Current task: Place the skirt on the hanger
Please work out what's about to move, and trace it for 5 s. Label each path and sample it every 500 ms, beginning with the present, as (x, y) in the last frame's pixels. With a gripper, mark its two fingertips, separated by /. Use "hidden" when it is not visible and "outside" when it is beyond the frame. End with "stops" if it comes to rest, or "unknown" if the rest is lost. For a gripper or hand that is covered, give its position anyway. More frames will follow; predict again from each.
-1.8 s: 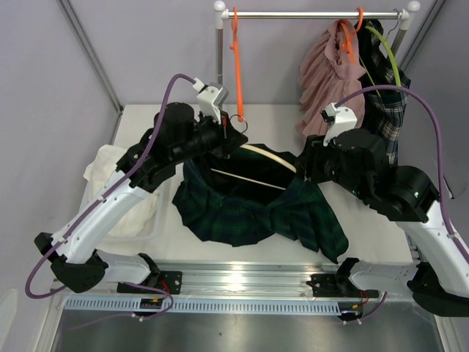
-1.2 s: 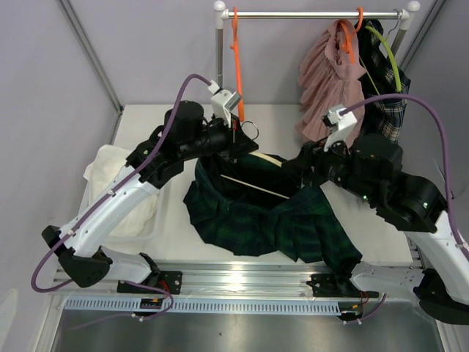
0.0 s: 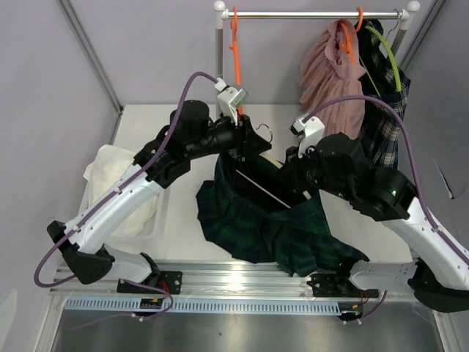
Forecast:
dark green plaid skirt: (272, 217) (281, 221) (294, 186) (296, 148) (298, 110) (297, 97) (295, 103) (303, 108) stops
cream hanger with metal hook: (265, 169) (282, 169) (291, 141) (298, 99) (306, 56) (305, 42) (302, 50) (310, 53) stops
robot's left gripper: (265, 141)/(270, 144) (249, 121)/(262, 128) (217, 113)/(231, 121) (204, 126)/(217, 134) (193, 140)/(205, 149) (192, 143)/(205, 152) (196, 144)/(208, 152) (200, 146)/(213, 155) (184, 147)/(204, 149) (129, 178)/(148, 167) (133, 195)/(148, 183)
robot's right gripper: (278, 172)/(280, 170) (294, 173)/(297, 172) (303, 146)/(306, 145) (305, 97)/(308, 96) (314, 60)/(317, 60) (310, 48)/(313, 48) (308, 57)/(311, 57) (309, 56)/(329, 60) (309, 83)/(335, 91) (309, 146)/(332, 149) (304, 163)/(327, 165)

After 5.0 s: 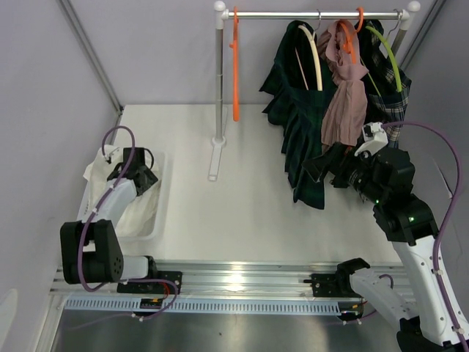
white skirt: (123, 191) (123, 190) (128, 182) (149, 163) (185, 154) (221, 166) (238, 175) (239, 178) (236, 179) (234, 186) (232, 191)
robot's left gripper: (132, 195)/(147, 183) (143, 189)/(147, 186) (137, 167)/(137, 167) (148, 122)/(148, 122) (177, 114)/(177, 114) (224, 130)/(224, 130) (234, 138)/(234, 138) (239, 141)/(239, 141) (241, 143)/(241, 143) (236, 152)/(236, 152) (231, 158)/(231, 158)
robot's right gripper: (305, 162)/(327, 165) (304, 166)/(326, 167) (301, 164)/(323, 165) (298, 162)/(320, 164) (273, 176)/(293, 172) (260, 183)/(278, 181) (260, 179)/(276, 181) (265, 177)/(280, 179) (259, 184)/(273, 186) (263, 187)/(268, 187) (259, 194)/(259, 194)

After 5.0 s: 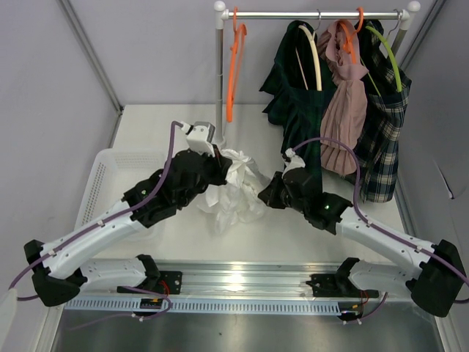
white skirt: (232, 191) (253, 196) (259, 215) stops
robot's left gripper: (230, 160)/(230, 160) (215, 182)/(215, 182) (213, 189)/(221, 189) (213, 194)/(223, 194) (210, 193)/(214, 194) (207, 183)/(207, 183) (212, 183)/(212, 183) (214, 184)/(214, 184) stops
robot's right gripper: (260, 194)/(260, 194) (277, 165)/(277, 165) (280, 201)/(280, 201) (278, 201)/(278, 201) (277, 202)/(277, 202) (270, 196)/(270, 196) (260, 183)/(275, 182) (248, 139)/(270, 137) (224, 75)/(251, 74) (217, 67)/(245, 66) (228, 69)/(247, 68)

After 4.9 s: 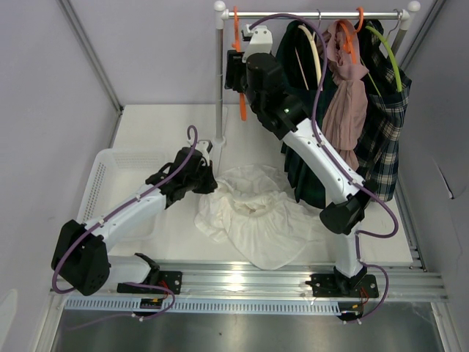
orange plastic hanger: (239, 64) (238, 59) (243, 62) (249, 57) (258, 53) (268, 70) (286, 123) (278, 177) (272, 200) stops
robot's right gripper: (228, 69)/(247, 68) (235, 70)/(248, 69) (242, 68)/(245, 68) (245, 63)/(248, 62) (258, 54)/(260, 54) (267, 74)/(269, 74) (290, 129)/(292, 129) (284, 194)/(286, 193) (285, 206)/(287, 206) (281, 207)/(283, 206) (285, 203)/(286, 203)

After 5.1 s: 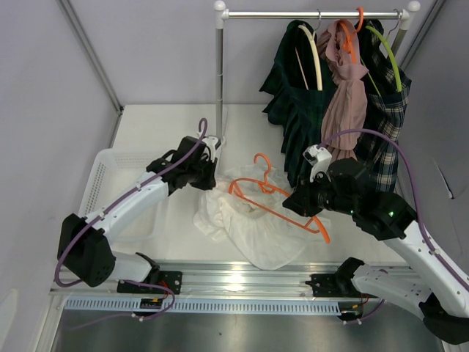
white skirt: (259, 216) (258, 217) (255, 217) (254, 217) (254, 218) (254, 218) (254, 218) (254, 218) (249, 220) (245, 221) (242, 221)
orange plastic hanger: (273, 198) (268, 198) (262, 195) (257, 199) (254, 201) (253, 201) (253, 201) (251, 200) (246, 203) (240, 205) (233, 205)
robot's left gripper: (215, 184)/(215, 184) (219, 180)/(219, 180) (225, 178)/(225, 178) (226, 178)/(227, 178) (221, 190)/(224, 191) (203, 179)/(213, 181) (201, 186)/(212, 188) (214, 188)/(214, 188) (226, 173)/(226, 173) (222, 199)/(222, 199) (221, 196)/(229, 198)
robot's right gripper: (284, 203)/(286, 202) (277, 206)/(278, 206) (272, 199)/(273, 198) (268, 202)/(270, 201) (261, 205)/(263, 204) (261, 204)/(262, 204) (260, 204)/(261, 204) (258, 203)/(259, 202) (258, 192)/(260, 191) (251, 212)/(253, 211) (247, 213)/(249, 212)

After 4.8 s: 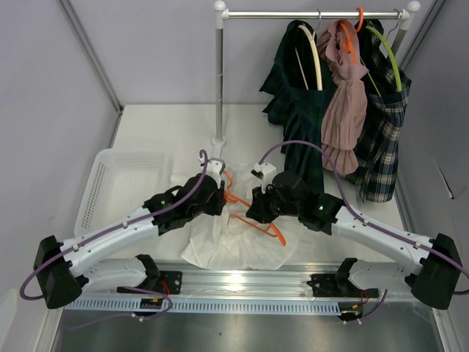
orange plastic hanger: (233, 205) (232, 205) (232, 205) (232, 204) (232, 204) (231, 204) (231, 203) (230, 203) (229, 202) (227, 198) (228, 188)
robot's left gripper: (220, 200)/(225, 201) (222, 190)/(232, 193) (223, 186)/(234, 188) (231, 188)/(233, 189) (231, 188)/(231, 188) (230, 187)/(230, 187) (229, 187)/(229, 187) (229, 186)/(229, 186) (229, 187)/(229, 187) (224, 180)/(224, 180) (225, 171)/(225, 171)
robot's right gripper: (247, 214)/(249, 213) (247, 213)/(249, 212) (247, 213)/(249, 212) (247, 213)/(249, 212) (247, 212)/(256, 207) (271, 194)/(282, 191) (263, 214)/(268, 213) (255, 220)/(260, 219) (256, 217)/(258, 217) (265, 212)/(265, 212) (276, 217)/(276, 217)

